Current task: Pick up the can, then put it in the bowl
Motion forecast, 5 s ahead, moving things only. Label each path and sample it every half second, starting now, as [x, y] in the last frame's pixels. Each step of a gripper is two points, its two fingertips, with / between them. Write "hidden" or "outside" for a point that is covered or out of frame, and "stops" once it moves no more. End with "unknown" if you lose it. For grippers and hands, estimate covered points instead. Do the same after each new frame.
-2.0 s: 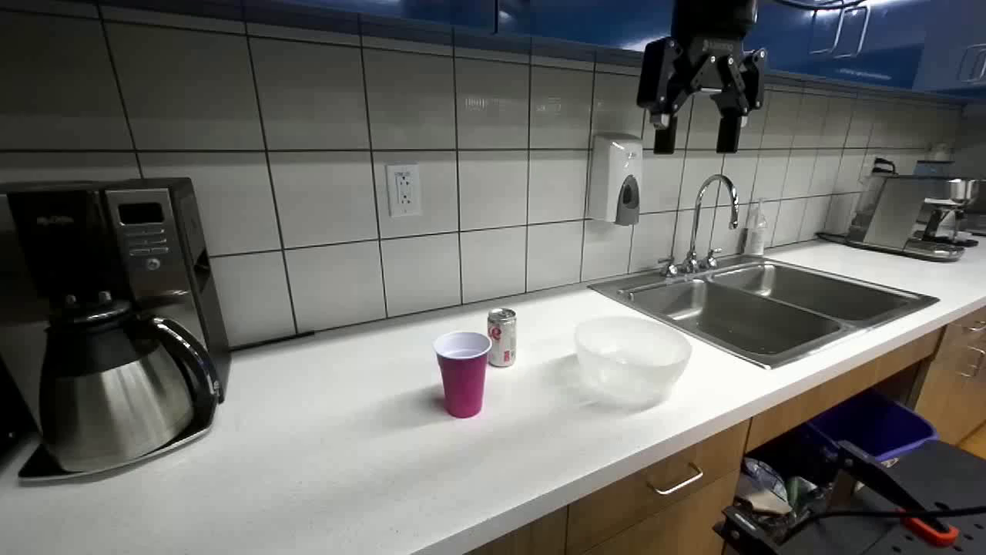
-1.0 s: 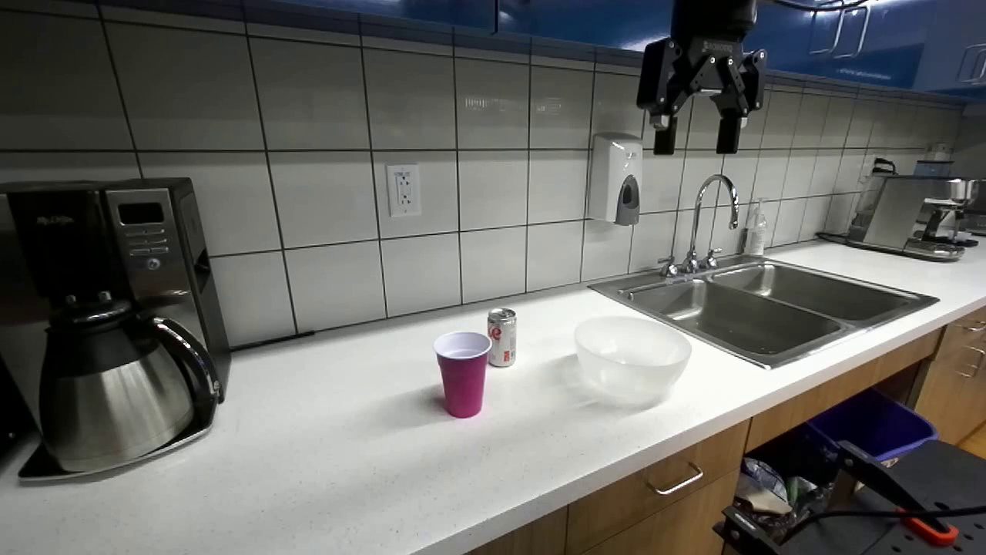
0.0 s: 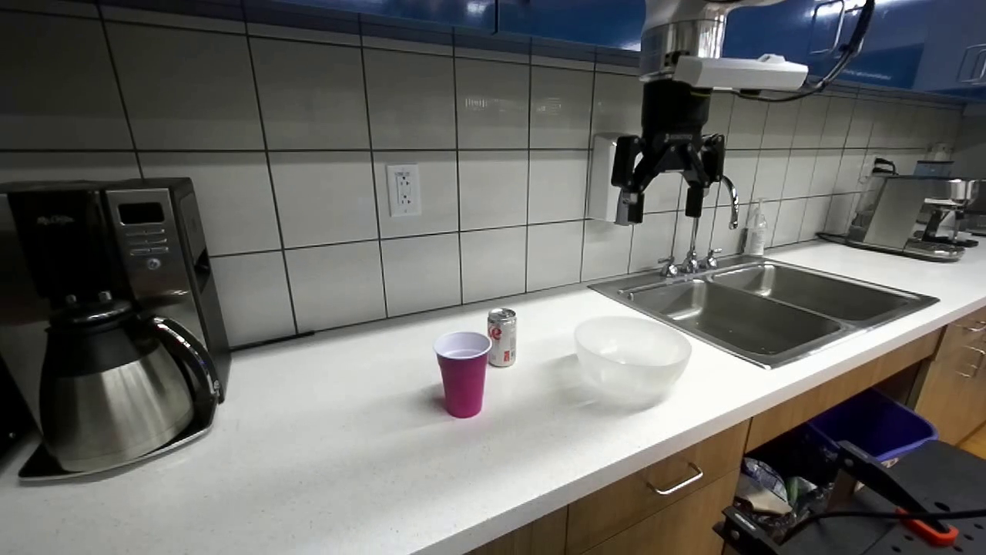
gripper: [689, 216]/[638, 222] [651, 227]/[605, 232] [625, 257]/[581, 264] [605, 283]/[564, 293] [577, 283]/[538, 293] [542, 282]/[503, 291] [532, 288]/[493, 298] [534, 301]/[496, 311] [532, 302]/[494, 313] [529, 305]/[491, 316] [526, 310]/[489, 322]

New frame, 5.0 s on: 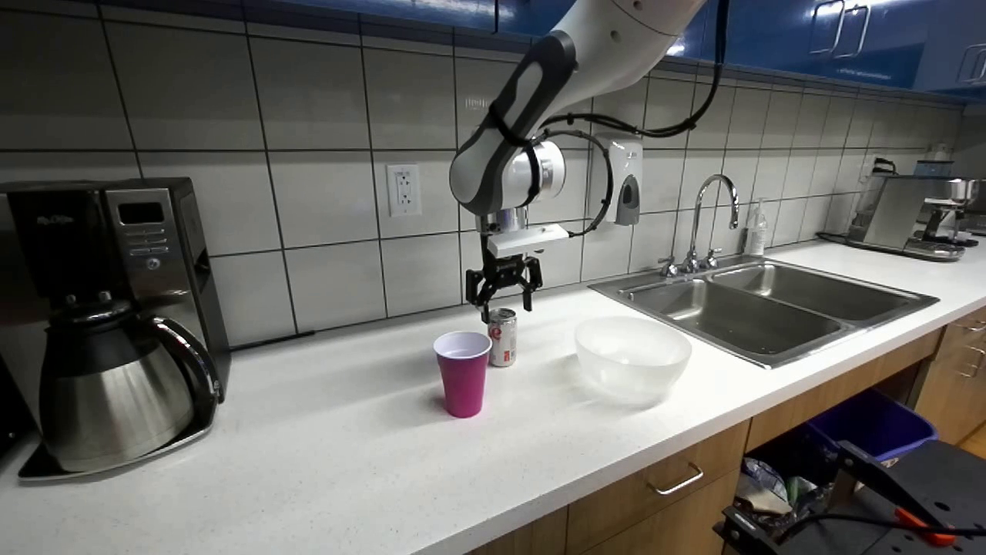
silver soda can: [502, 338] [502, 338] [502, 338] [502, 338] [502, 338] [506, 342] [511, 343] [519, 330] [533, 315] [557, 307] [584, 302]
gripper: [526, 310]/[489, 322] [525, 321]/[489, 335] [523, 324]/[487, 338] [519, 331]/[491, 343] [517, 332]/[494, 342] [518, 330]/[494, 340] [527, 341]/[502, 350] [536, 326]/[510, 334] [550, 312]/[522, 320] [571, 298]/[541, 306] [602, 301]/[569, 307]

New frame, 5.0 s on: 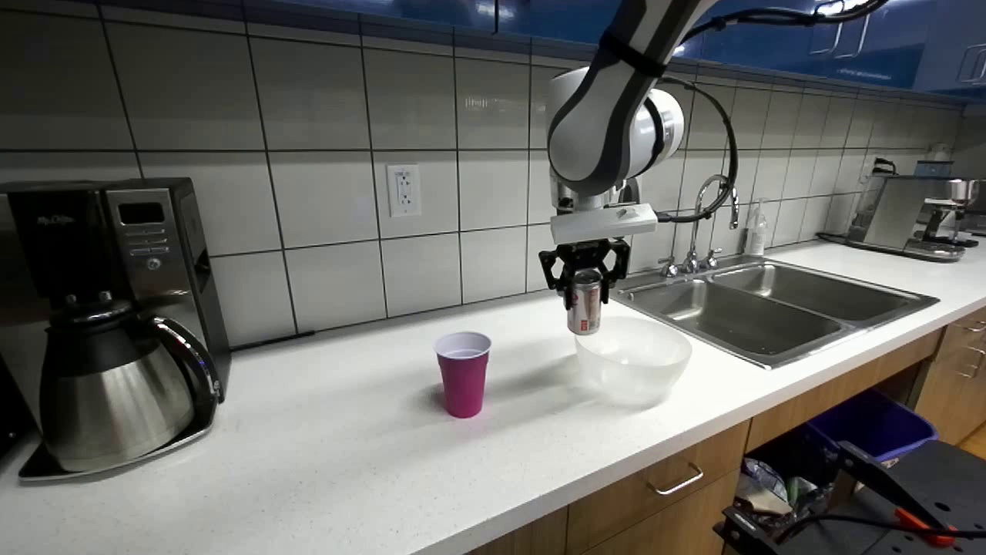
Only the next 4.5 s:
silver soda can: [584, 302] [617, 309] [629, 325] [622, 335] [617, 344] [616, 347] [618, 353] stops
gripper: [602, 301]/[569, 307] [636, 309]/[602, 314] [646, 326]/[612, 329] [640, 338]/[607, 338] [633, 345]/[601, 345] [633, 346]/[600, 346] [636, 355]/[603, 354] [644, 349]/[594, 349] [639, 336]/[589, 335] [645, 318]/[593, 317]

